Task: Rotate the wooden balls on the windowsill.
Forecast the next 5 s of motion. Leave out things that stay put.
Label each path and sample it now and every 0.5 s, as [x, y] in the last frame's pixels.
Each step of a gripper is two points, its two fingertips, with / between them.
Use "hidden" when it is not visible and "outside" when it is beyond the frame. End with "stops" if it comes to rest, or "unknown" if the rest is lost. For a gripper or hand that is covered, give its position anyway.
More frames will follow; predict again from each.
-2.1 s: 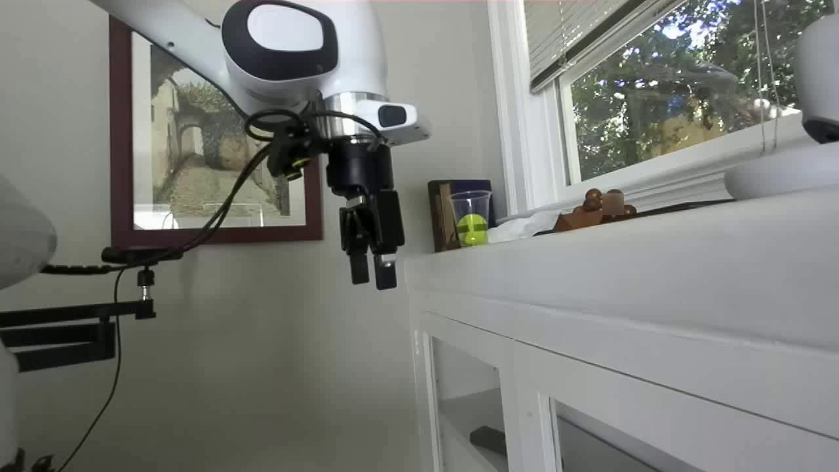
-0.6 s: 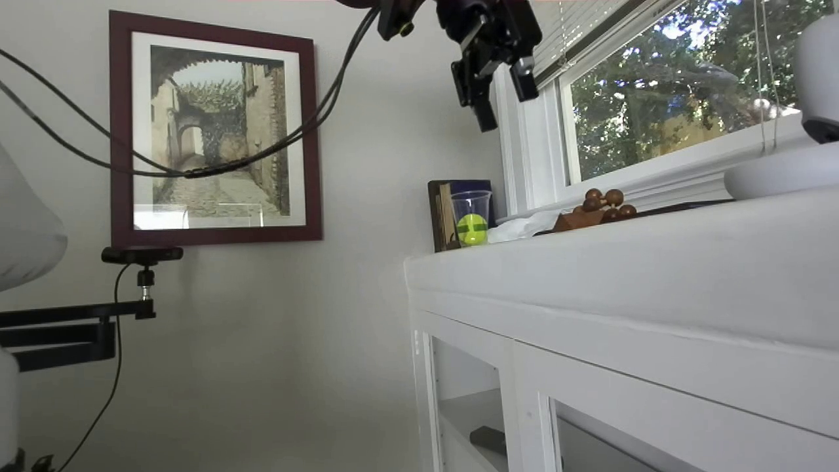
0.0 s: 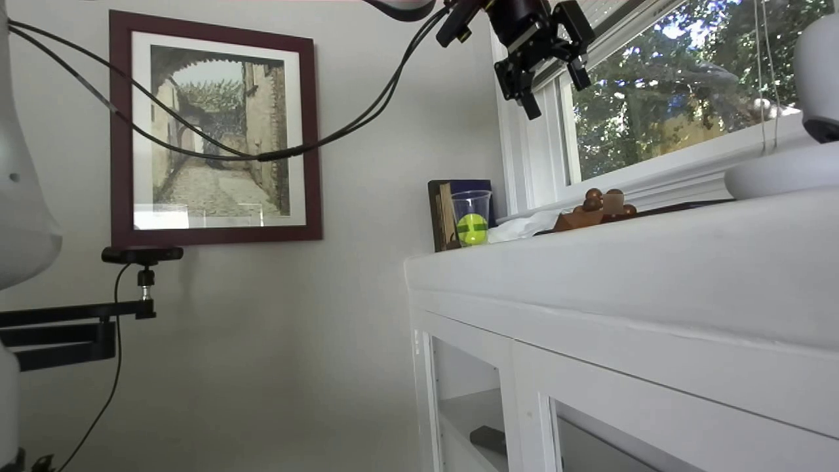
gripper: [584, 89]/[539, 117] [601, 116]/[556, 138] [603, 150]/[568, 164] [603, 150]/[570, 163] [599, 162]/[573, 172] [605, 176]/[583, 183] [605, 185]/[590, 189] [598, 187]/[586, 192] [600, 186]/[591, 190] [597, 190]/[590, 194] [599, 195]/[592, 198]

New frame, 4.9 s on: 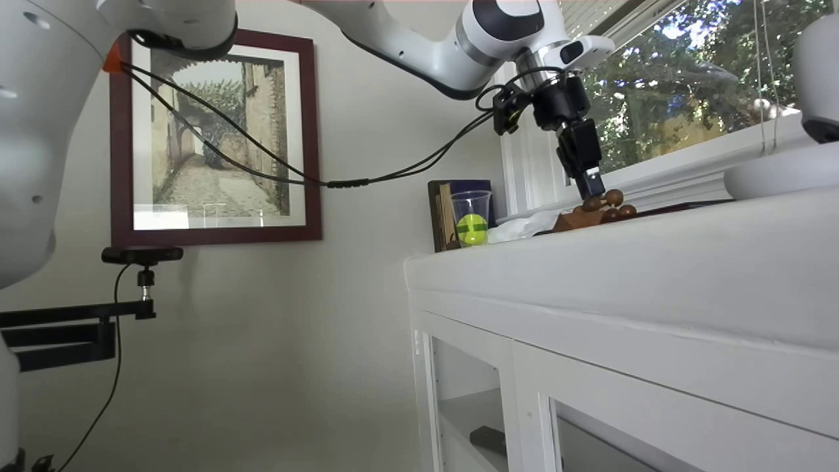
wooden ball cluster: [604, 208] [607, 208] [610, 201] [607, 193] [605, 185] [603, 179] [607, 182] [610, 185] [611, 192] [612, 198] [613, 200]
gripper: [598, 194]/[591, 198] [597, 196]/[593, 198] [600, 187]/[596, 190] [598, 171]/[596, 173] [589, 165]/[591, 166] [591, 167]/[595, 169] [598, 174]/[608, 174] [603, 174]/[615, 173] [598, 183]/[612, 182] [599, 187]/[613, 186] [602, 189]/[616, 188]

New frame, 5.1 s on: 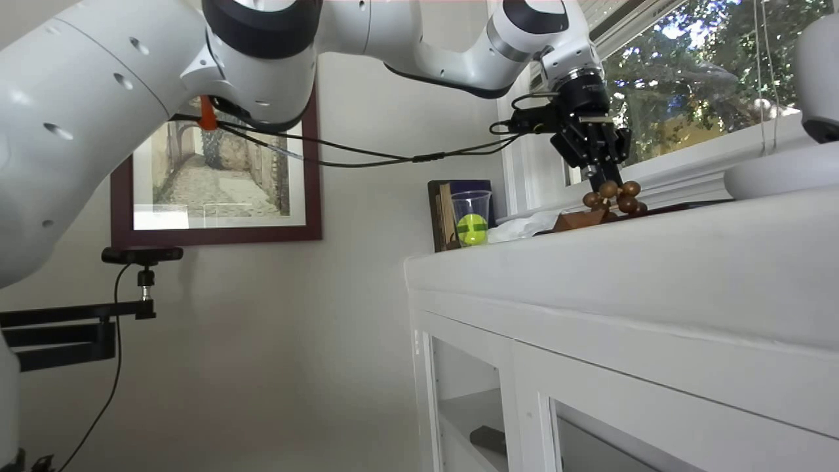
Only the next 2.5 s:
gripper: [602, 190]/[616, 189] [602, 194]/[616, 193] [599, 196]/[613, 195] [583, 195]/[615, 194] [571, 175]/[615, 173] [529, 110]/[555, 114]

